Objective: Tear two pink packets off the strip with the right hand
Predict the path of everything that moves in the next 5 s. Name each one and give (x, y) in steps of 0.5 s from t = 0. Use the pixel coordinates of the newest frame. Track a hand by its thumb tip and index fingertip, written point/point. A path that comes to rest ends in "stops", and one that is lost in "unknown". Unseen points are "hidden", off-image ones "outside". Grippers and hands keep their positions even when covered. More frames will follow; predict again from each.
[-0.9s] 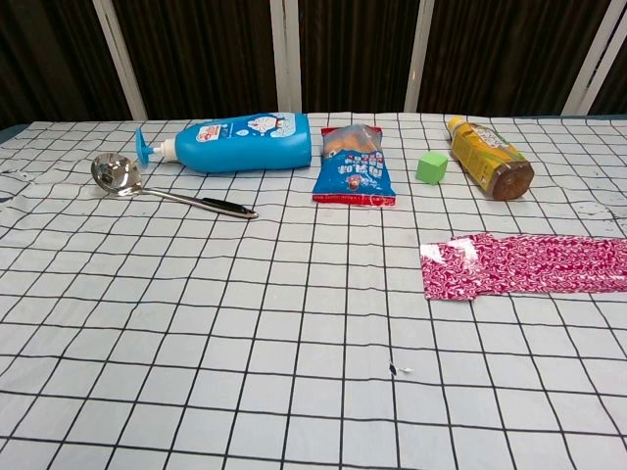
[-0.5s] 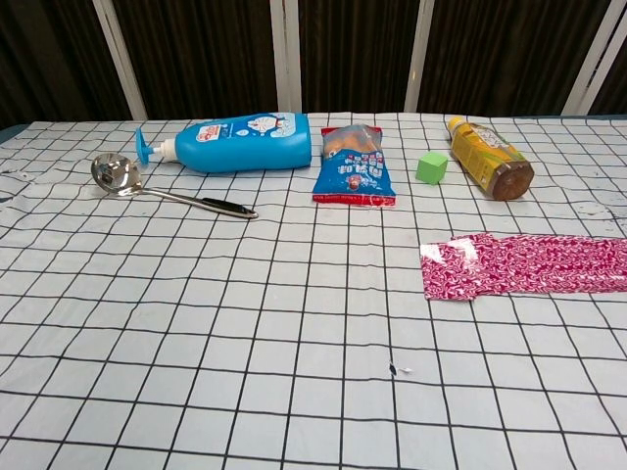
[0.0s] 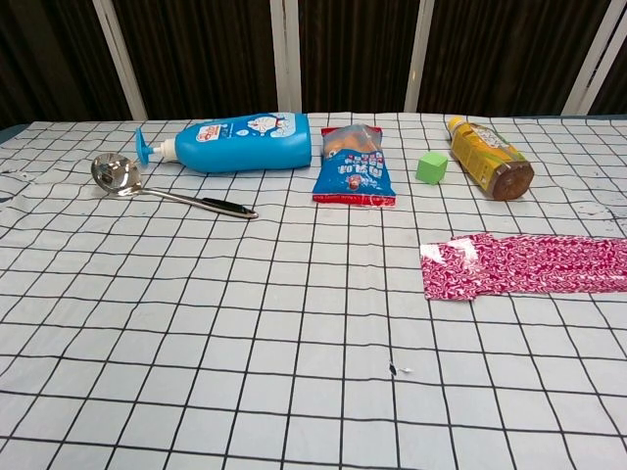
pink patterned packet: (447, 271) (447, 271) (447, 271) (447, 271) (447, 271) (447, 271) (447, 271) (440, 273) (412, 278) (393, 279) (391, 289)
right robot hand: outside outside (621, 215)/(535, 180) (540, 258)/(466, 229) (509, 277)/(445, 255) (507, 288)/(447, 271) (504, 288)/(448, 277) (491, 285)/(442, 279) (457, 293)/(411, 285) (420, 305)/(378, 293) (410, 288)/(369, 280)

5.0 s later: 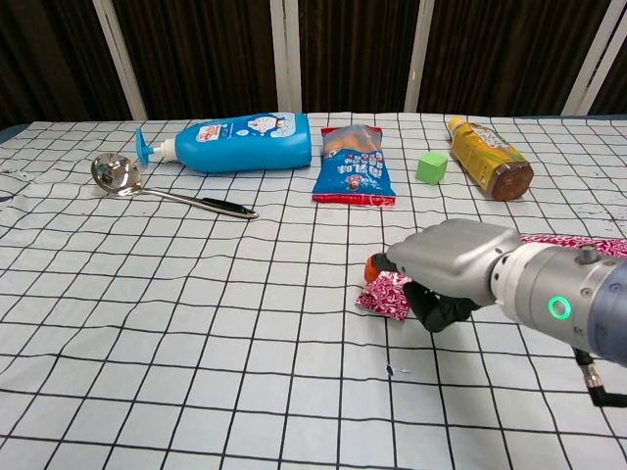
pink patterned packet: (458, 266) (458, 266) (458, 266) (458, 268) (462, 273) (480, 294) (511, 317) (540, 364) (546, 393) (538, 389) (538, 389)
right robot hand: (410, 288)/(369, 280) (457, 268)/(413, 262) (486, 268)/(441, 263) (495, 276)/(449, 272) (502, 287)/(453, 279) (527, 309)/(469, 298) (567, 336)/(500, 322) (608, 388)/(527, 368) (606, 390)/(523, 365) (561, 272)/(484, 238) outside

